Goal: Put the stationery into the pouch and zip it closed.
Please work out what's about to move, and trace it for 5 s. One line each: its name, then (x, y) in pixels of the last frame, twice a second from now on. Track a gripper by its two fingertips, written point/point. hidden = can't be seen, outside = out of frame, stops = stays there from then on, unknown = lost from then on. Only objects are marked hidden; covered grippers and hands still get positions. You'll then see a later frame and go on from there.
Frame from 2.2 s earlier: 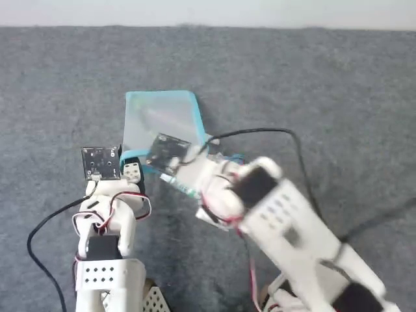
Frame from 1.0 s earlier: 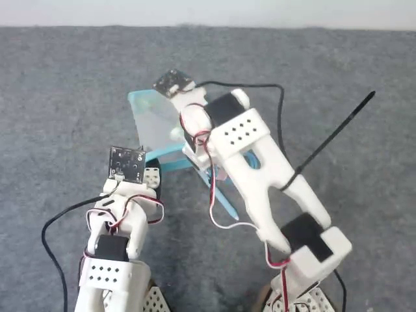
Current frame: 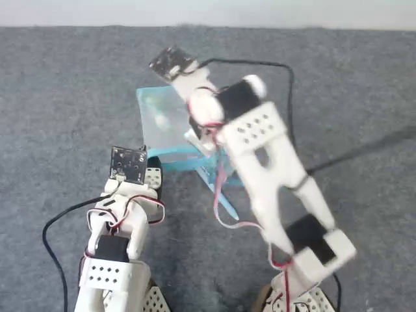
translucent pouch with blue trim: (178, 127) (162, 126) (136, 125) (138, 125) (141, 124) (145, 122) (185, 124) (202, 131) (202, 131) (195, 127) (188, 124)
white and green marker: (162, 120) (149, 116) (128, 111) (129, 110) (130, 109) (131, 108) (169, 107) (194, 112) (194, 112) (184, 109) (175, 105)
pink eraser: hidden hidden (219, 162) (222, 161) (229, 158) (237, 155) (253, 148) (224, 190) (212, 179) (198, 157) (185, 136)
left gripper: (145, 149)/(152, 155) (124, 149)/(132, 154) (94, 149)/(101, 152) (96, 148)/(103, 152) (103, 147)/(110, 150) (109, 145)/(117, 149) (148, 149)/(156, 153) (161, 149)/(168, 155) stops
right gripper: (187, 135)/(200, 124) (214, 167)/(228, 152) (219, 182)/(233, 166) (222, 172)/(234, 159) (230, 167)/(240, 156) (238, 162)/(245, 153) (255, 159)/(263, 150) (229, 202)/(236, 191) (214, 190)/(222, 179) (205, 170)/(214, 159) (195, 149)/(205, 138)

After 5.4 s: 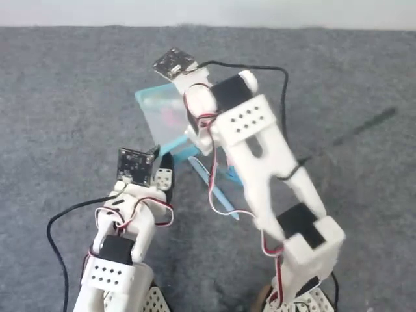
translucent pouch with blue trim: (183, 121) (164, 122) (146, 123) (127, 123) (131, 122) (134, 121) (138, 120) (140, 120) (140, 120) (152, 120) (167, 122)
white and green marker: (168, 103) (151, 105) (135, 107) (119, 109) (121, 108) (122, 107) (124, 107) (126, 106) (126, 106) (137, 105) (151, 105)
pink eraser: (174, 118) (154, 117) (134, 116) (114, 114) (113, 114) (115, 114) (118, 114) (120, 114) (120, 114) (131, 113) (145, 111)
light blue pen: (213, 187) (213, 187) (213, 187) (213, 187) (224, 181) (245, 173) (258, 167) (269, 163) (270, 163) (265, 161) (248, 166)
left gripper: (159, 146)/(168, 153) (134, 146)/(143, 151) (109, 145)/(117, 150) (84, 145)/(92, 148) (89, 144)/(98, 147) (94, 143)/(103, 146) (101, 142)/(110, 146) (107, 141)/(115, 145) (107, 141)/(115, 145) (118, 143)/(126, 147) (134, 145)/(141, 151)
right gripper: (187, 132)/(198, 121) (195, 159)/(208, 147) (204, 186)/(217, 173) (213, 213)/(226, 199) (233, 198)/(241, 191) (247, 185)/(257, 178) (254, 175)/(267, 169) (260, 166)/(275, 161) (259, 164)/(274, 160) (263, 169)/(272, 165) (253, 184)/(262, 178)

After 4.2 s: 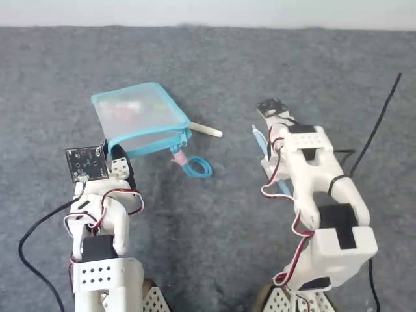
translucent pouch with blue trim: (140, 120) (159, 121) (167, 122) (167, 122) (166, 120) (167, 121) (167, 122) (167, 122) (171, 123) (171, 124) (155, 126)
white and green marker: (126, 106) (144, 105) (151, 105) (151, 105) (150, 104) (151, 104) (151, 105) (151, 105) (156, 105) (159, 106) (147, 107)
pink eraser: (120, 114) (138, 112) (145, 111) (145, 111) (144, 111) (145, 111) (146, 111) (146, 111) (151, 112) (154, 113) (141, 113)
light blue pen: (272, 162) (260, 160) (232, 177) (209, 177) (200, 164) (210, 179) (215, 187) (215, 176) (203, 155) (178, 141) (162, 139)
left gripper: (107, 141)/(115, 145) (126, 144)/(134, 149) (134, 145)/(141, 151) (134, 145)/(141, 151) (134, 145)/(141, 150) (134, 145)/(141, 151) (134, 145)/(141, 151) (135, 145)/(142, 151) (142, 147)/(150, 153) (140, 149)/(148, 155) (116, 149)/(124, 154)
right gripper: (265, 162)/(275, 159) (261, 173)/(270, 169) (240, 195)/(248, 187) (212, 187)/(219, 179) (196, 169)/(203, 162) (207, 184)/(214, 177) (211, 191)/(219, 184) (207, 177)/(215, 170) (196, 154)/(205, 147) (187, 141)/(198, 133) (197, 133)/(210, 125)

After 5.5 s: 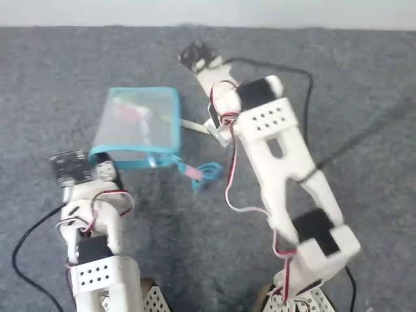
translucent pouch with blue trim: (138, 128) (135, 126) (131, 124) (128, 122) (160, 123) (182, 132) (182, 136) (168, 135) (165, 132) (178, 132) (179, 132)
white and green marker: (135, 109) (128, 108) (120, 108) (112, 107) (142, 107) (171, 111) (176, 114) (160, 113) (154, 111) (165, 111) (166, 111)
pink eraser: (128, 114) (121, 114) (114, 115) (107, 115) (135, 115) (162, 116) (166, 117) (151, 117) (146, 117) (158, 117) (159, 117)
light blue pen: (147, 137) (144, 134) (141, 131) (138, 128) (174, 135) (188, 150) (186, 154) (173, 150) (174, 146) (189, 147) (189, 148)
lavender and cream pen: (187, 123) (194, 129) (201, 134) (208, 139) (257, 149) (259, 172) (258, 175) (254, 177) (251, 179) (252, 181) (252, 186)
left gripper: (92, 150)/(99, 153) (91, 148)/(99, 151) (91, 147)/(99, 150) (91, 146)/(99, 149) (137, 152)/(143, 157) (149, 159)/(154, 163) (143, 159)/(148, 163) (129, 158)/(134, 162) (133, 157)/(138, 162) (151, 159)/(156, 164) (152, 159)/(157, 164)
right gripper: (207, 125)/(221, 117) (211, 134)/(223, 127) (215, 143)/(224, 137) (220, 153)/(226, 147) (264, 165)/(271, 160) (267, 193)/(275, 189) (265, 196)/(273, 192) (261, 200)/(269, 195) (257, 202)/(266, 197) (255, 203)/(266, 197) (249, 200)/(262, 194)

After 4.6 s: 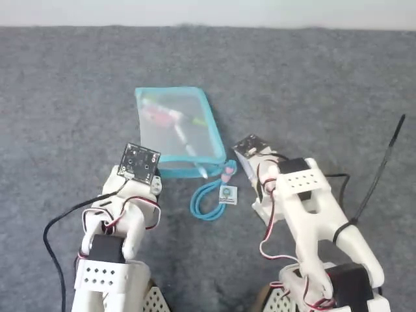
translucent pouch with blue trim: (179, 132) (179, 132) (181, 131) (181, 130) (181, 130) (181, 130) (178, 128) (172, 125) stops
white and green marker: (166, 111) (166, 111) (169, 110) (170, 109) (170, 109) (170, 109) hidden hidden (159, 105) stops
pink eraser: (159, 117) (159, 117) (161, 116) (162, 115) (162, 115) (162, 115) hidden hidden (153, 112) stops
light blue pen: (189, 148) (189, 148) (190, 148) (191, 148) (191, 148) (191, 148) hidden hidden (187, 144) (187, 144) (183, 132)
lavender and cream pen: (252, 181) (252, 187) (252, 189) (256, 172) (216, 179) (218, 188) (201, 175) (173, 148) (166, 140) (165, 139) (165, 132)
right gripper: (255, 203)/(266, 198) (248, 200)/(261, 194) (252, 197)/(260, 192) (265, 194)/(274, 188) (242, 211)/(250, 201) (229, 206)/(237, 197) (205, 190)/(214, 181) (172, 167)/(185, 156) (189, 167)/(202, 155) (193, 171)/(206, 159) (191, 146)/(204, 136)

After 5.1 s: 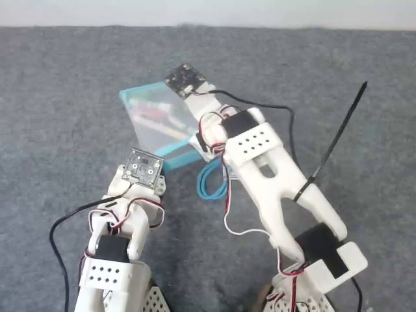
translucent pouch with blue trim: (169, 124) (176, 127) (181, 129) (181, 129) (179, 129) (170, 127) (170, 127) (169, 125) (168, 124) (180, 129) (195, 135)
white and green marker: (155, 106) (163, 107) (170, 108) (170, 108) (168, 108) (157, 107) (157, 107) (156, 107) (154, 107) (173, 110) (197, 115)
pink eraser: (151, 113) (157, 113) (162, 113) (162, 113) (160, 113) (151, 112) (151, 113) (150, 113) (148, 113) (165, 115) (185, 117)
light blue pen: (182, 129) (185, 136) (187, 141) (187, 141) (184, 140) (174, 135) (174, 134) (174, 133) (174, 132) (184, 139) (198, 148)
lavender and cream pen: (165, 131) (168, 135) (170, 138) (170, 138) (168, 138) (161, 138) (160, 138) (160, 137) (159, 137) (167, 139) (177, 142)
right gripper: (191, 140)/(203, 130) (200, 160)/(212, 149) (208, 177)/(221, 164) (214, 176)/(226, 163) (213, 172)/(224, 159) (191, 154)/(203, 144) (193, 146)/(205, 136) (201, 150)/(212, 141) (209, 155)/(220, 146) (210, 170)/(221, 159) (210, 187)/(222, 173)

